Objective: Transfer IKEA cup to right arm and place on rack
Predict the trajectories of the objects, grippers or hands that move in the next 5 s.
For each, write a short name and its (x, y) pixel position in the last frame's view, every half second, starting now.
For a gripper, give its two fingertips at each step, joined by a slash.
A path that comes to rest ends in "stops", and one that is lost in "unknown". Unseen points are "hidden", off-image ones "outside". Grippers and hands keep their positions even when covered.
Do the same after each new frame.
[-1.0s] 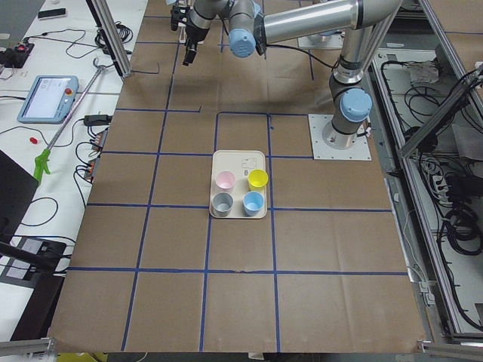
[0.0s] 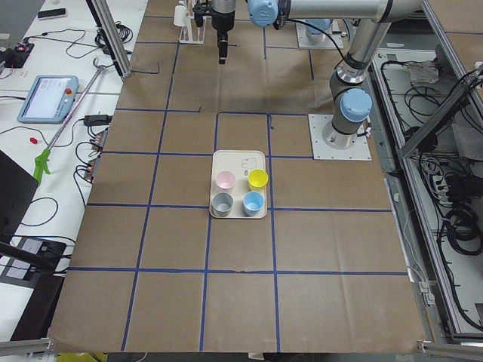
robot's right gripper: outside outside outside outside outside outside outside outside outside outside (227, 2)/outside

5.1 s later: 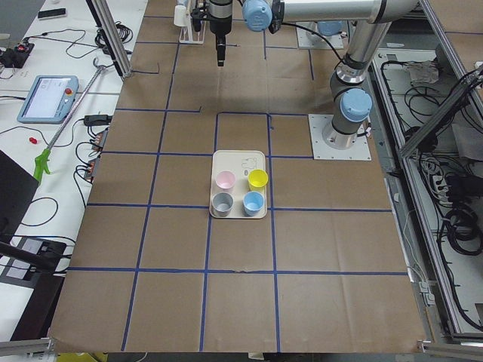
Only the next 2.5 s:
robot's right gripper: (228, 1)/outside outside outside stops

